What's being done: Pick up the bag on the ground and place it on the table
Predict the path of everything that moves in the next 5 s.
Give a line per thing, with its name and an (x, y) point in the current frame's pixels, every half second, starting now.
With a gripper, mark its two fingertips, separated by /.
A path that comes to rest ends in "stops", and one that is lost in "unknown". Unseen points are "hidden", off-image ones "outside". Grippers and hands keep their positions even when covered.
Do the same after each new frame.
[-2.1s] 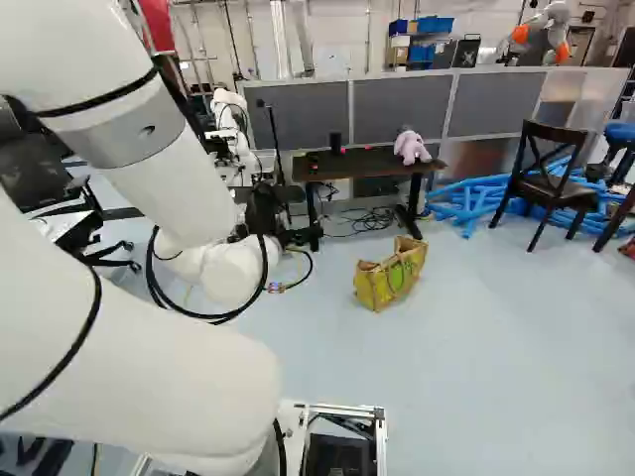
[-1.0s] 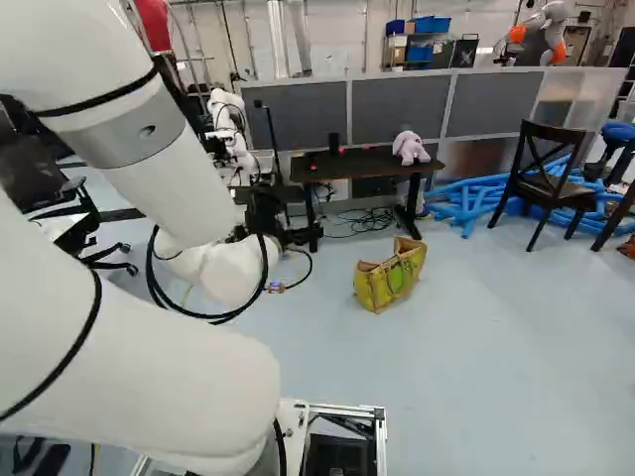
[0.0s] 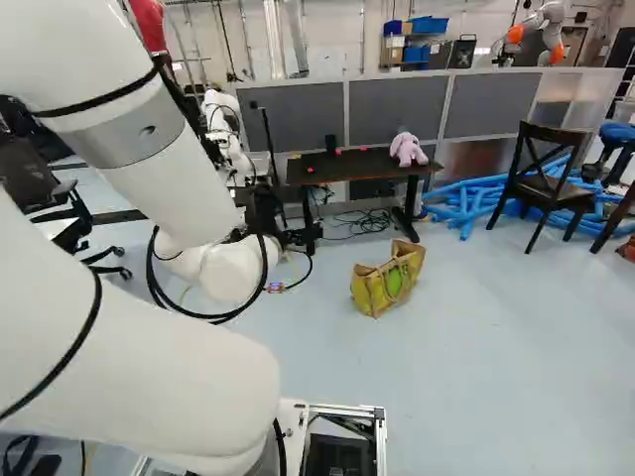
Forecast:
yellow-green tote bag: (387, 280) (370, 281) (359, 285) (348, 290) (338, 295) (330, 303) (323, 311) (317, 320) (312, 330) (310, 336) (309, 338)

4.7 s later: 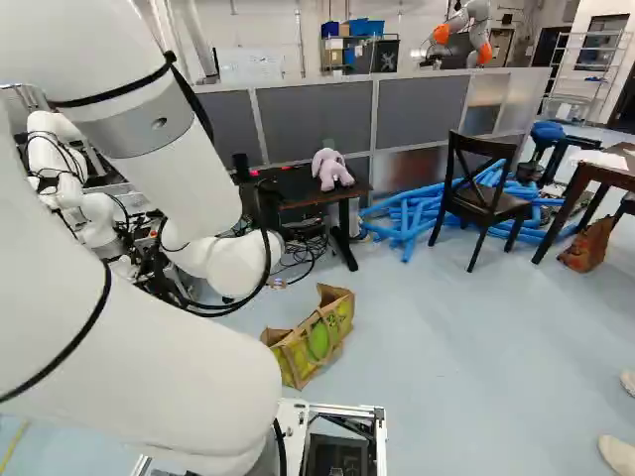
black robot gripper: (284, 225)/(322, 231) (285, 223)/(323, 230) (287, 226)/(325, 235) (289, 233)/(328, 244) (292, 240)/(331, 252) (293, 247)/(331, 260) (291, 250)/(328, 264) (290, 257)/(326, 272) (290, 264)/(326, 280) (291, 271)/(327, 288) (292, 278)/(327, 295)

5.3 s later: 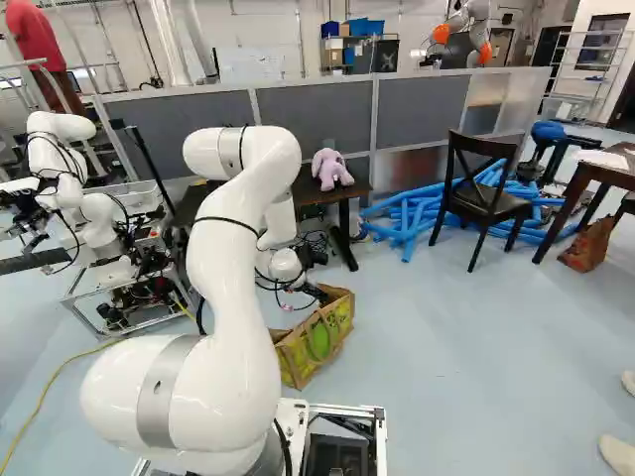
black robot gripper: (293, 283)/(326, 300) (292, 292)/(324, 309) (293, 297)/(324, 315) (293, 304)/(323, 322) (293, 312)/(323, 330) (297, 317)/(326, 334) (302, 323)/(324, 337) (309, 328)/(316, 332) (311, 327)/(315, 330) (311, 322)/(315, 325) (308, 319)/(312, 322)

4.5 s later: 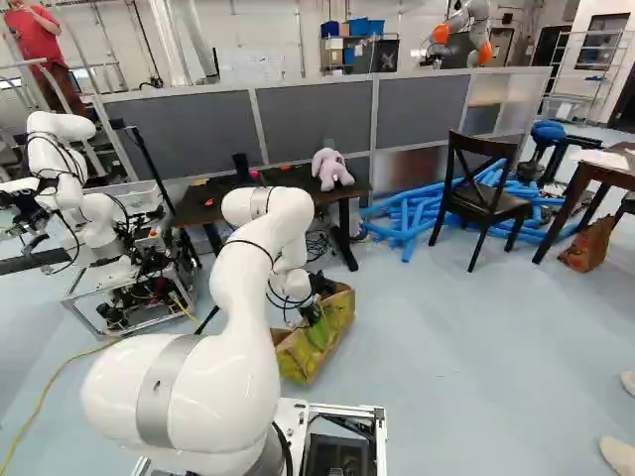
yellow-green tote bag: (311, 334) (309, 331) (307, 328) (304, 330) (301, 335) (298, 336) (298, 331) (300, 327) (300, 323) (299, 320) (298, 315)
black robot gripper: (311, 322)/(315, 325) (308, 319)/(312, 322) (305, 316)/(309, 319) (301, 317)/(305, 320) (297, 322)/(301, 325) (294, 324)/(298, 327) (294, 320)/(298, 323) (297, 315)/(301, 318) (297, 311)/(301, 314) (297, 307)/(301, 310) (297, 302)/(301, 305)

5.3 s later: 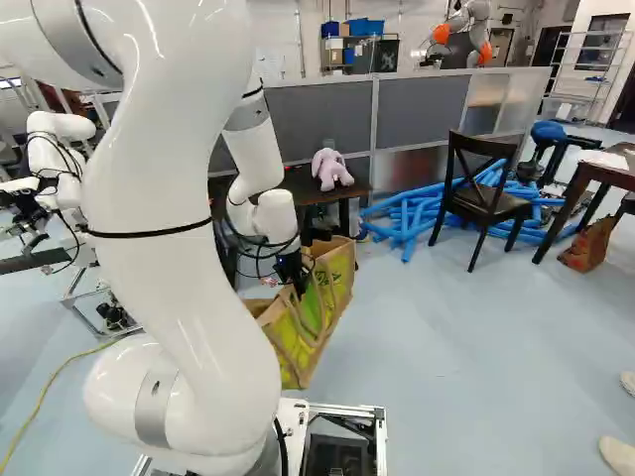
yellow-green tote bag: (298, 310) (296, 302) (295, 292) (293, 282) (291, 271) (291, 265) (291, 264) stops
black robot gripper: (298, 297)/(302, 300) (298, 289)/(302, 292) (299, 279)/(303, 282) (300, 268)/(303, 271) (299, 258)/(303, 261) (299, 251)/(303, 254) (299, 250)/(303, 253) (299, 250)/(303, 253) (299, 250)/(303, 253) (299, 249)/(303, 252) (298, 245)/(302, 248)

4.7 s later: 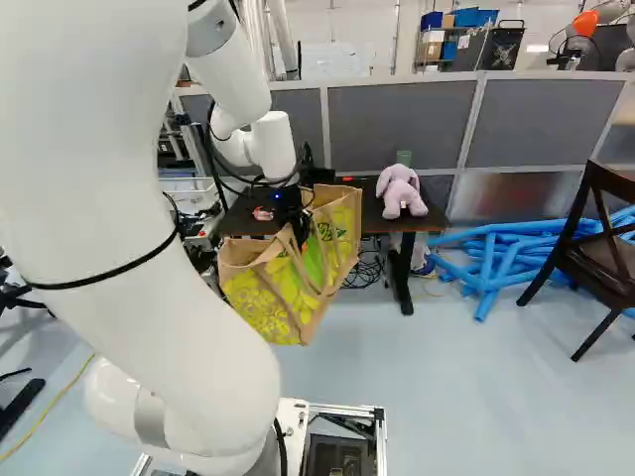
yellow-green tote bag: (291, 264) (290, 256) (288, 249) (285, 241) (282, 236) stops
black robot gripper: (299, 249)/(303, 252) (298, 242)/(302, 245) (297, 235)/(301, 238) (295, 226)/(299, 229) (293, 220)/(297, 223) stops

